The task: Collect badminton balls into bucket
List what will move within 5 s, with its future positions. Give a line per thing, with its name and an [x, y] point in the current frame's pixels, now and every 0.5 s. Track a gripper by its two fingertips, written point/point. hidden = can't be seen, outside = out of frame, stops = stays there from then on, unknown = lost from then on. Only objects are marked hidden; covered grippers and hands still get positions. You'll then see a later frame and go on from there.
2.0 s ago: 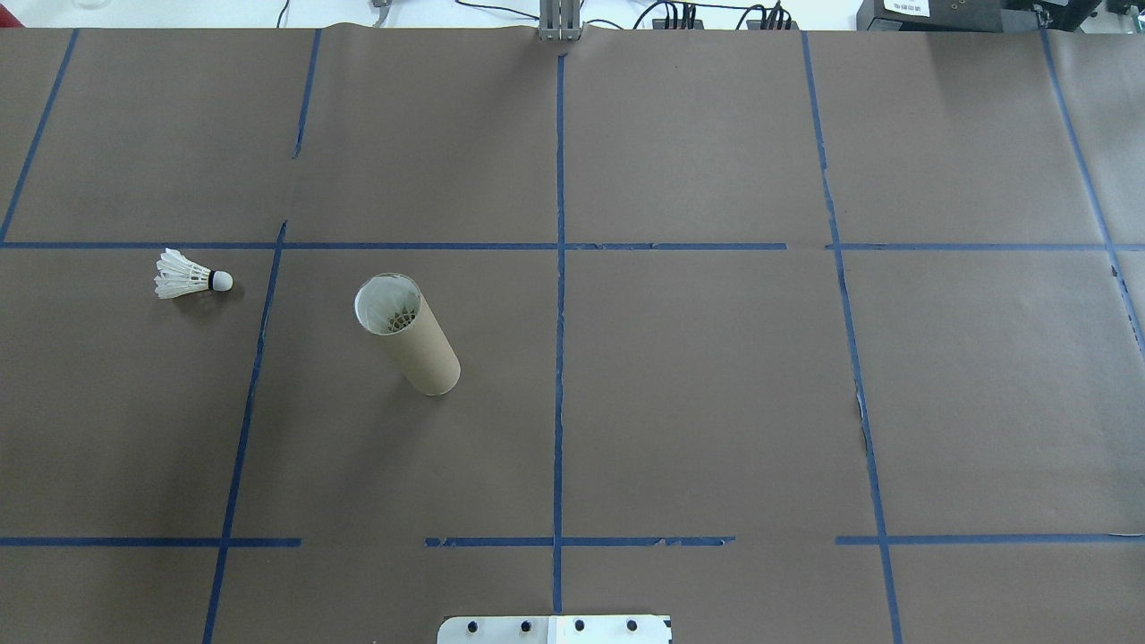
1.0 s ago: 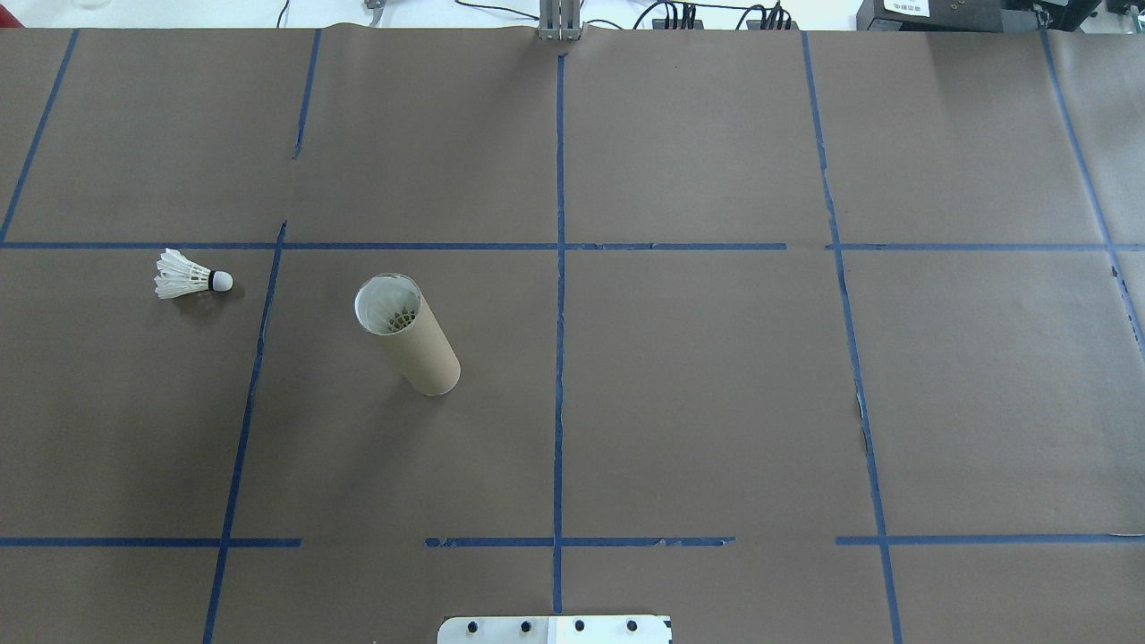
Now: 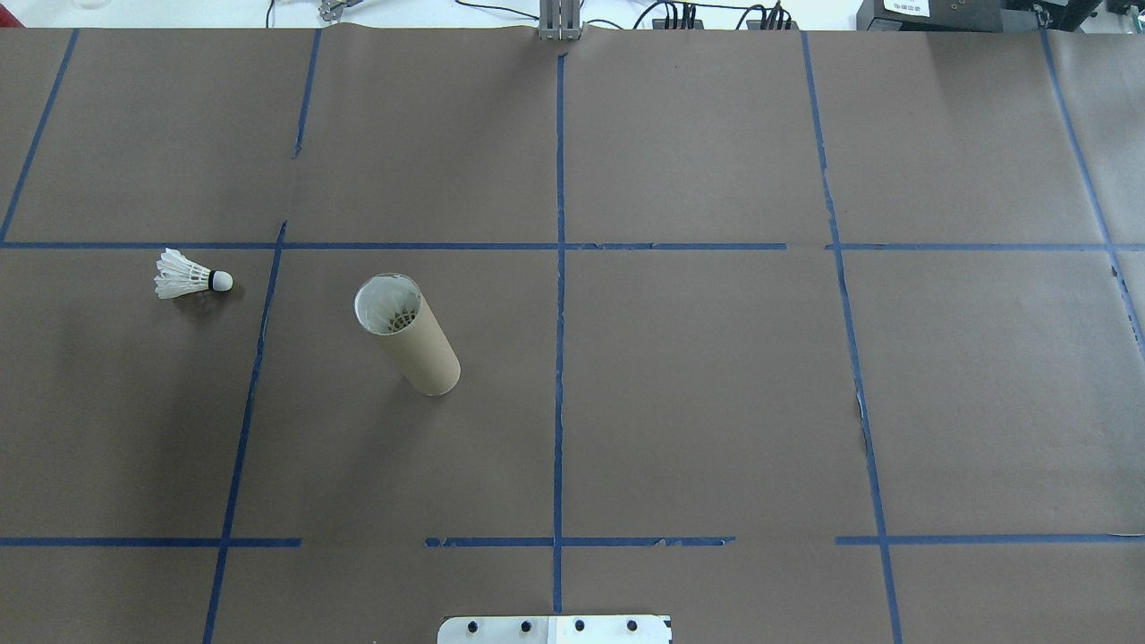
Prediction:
white shuttlecock: [190, 276] [190, 276] [190, 276] [190, 276] [190, 276] [191, 274] [193, 269] [203, 257] [219, 243] [202, 236] [170, 236]
black robot gripper: outside outside [55, 225]/[61, 227] [106, 237]/[111, 239] [165, 254]/[172, 257] [192, 260]/[196, 264] [197, 258]/[200, 261] [209, 246]/[212, 251] [229, 229]/[229, 236] [218, 217]/[214, 223] [193, 215]/[185, 219]

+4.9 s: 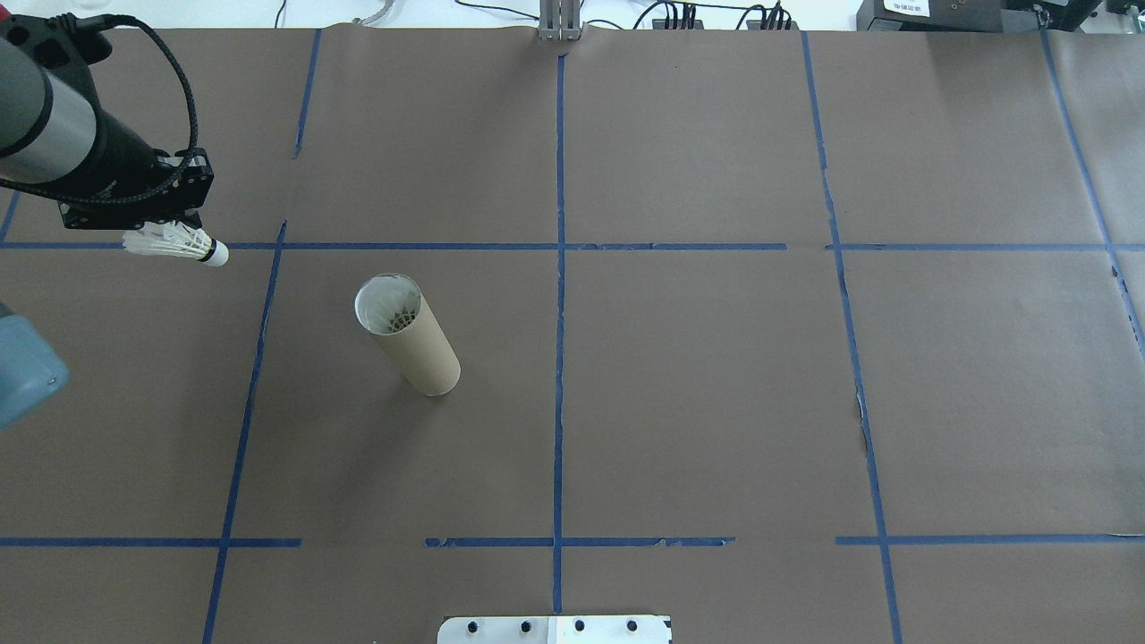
white shuttlecock: [174, 240] [156, 224] hidden hidden hidden hidden hidden hidden hidden [386, 302] [386, 302]
black robot gripper: [195, 218]/[188, 222] [199, 208]/[189, 211] [299, 223]/[288, 226] [379, 243]/[369, 245] [405, 264]/[394, 266] [395, 276]/[384, 278] [394, 283]/[383, 285] [403, 291]/[387, 294] [427, 282]/[353, 294] [447, 241]/[343, 259] [391, 179]/[283, 187]

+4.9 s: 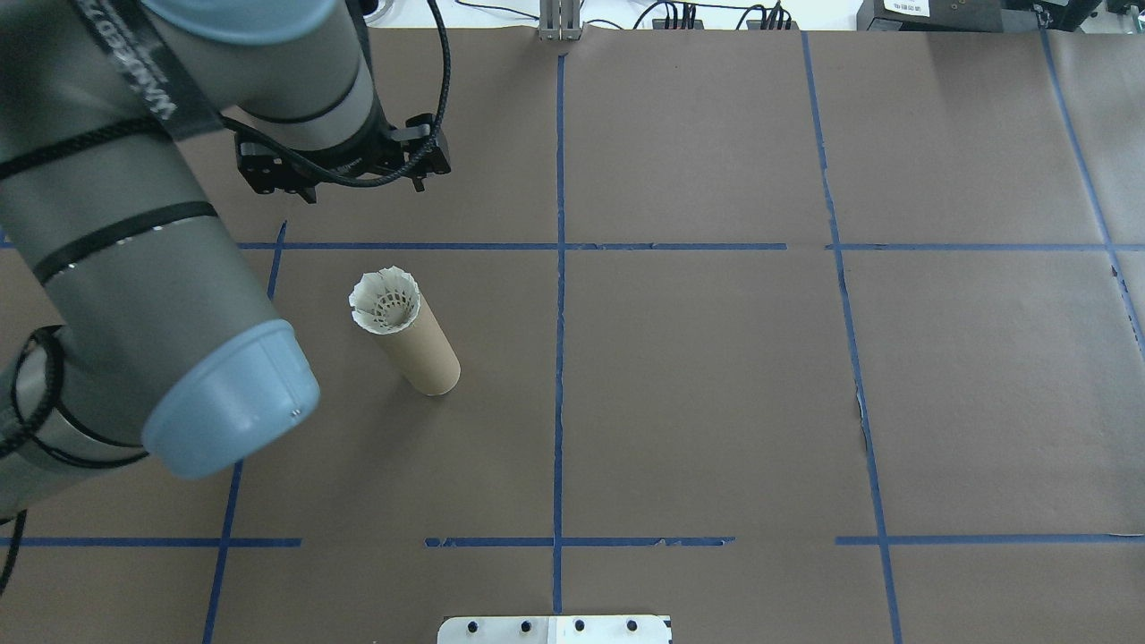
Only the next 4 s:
black robot gripper: [420, 188]/[311, 200] [269, 142]/[165, 133] outside outside outside outside outside outside outside

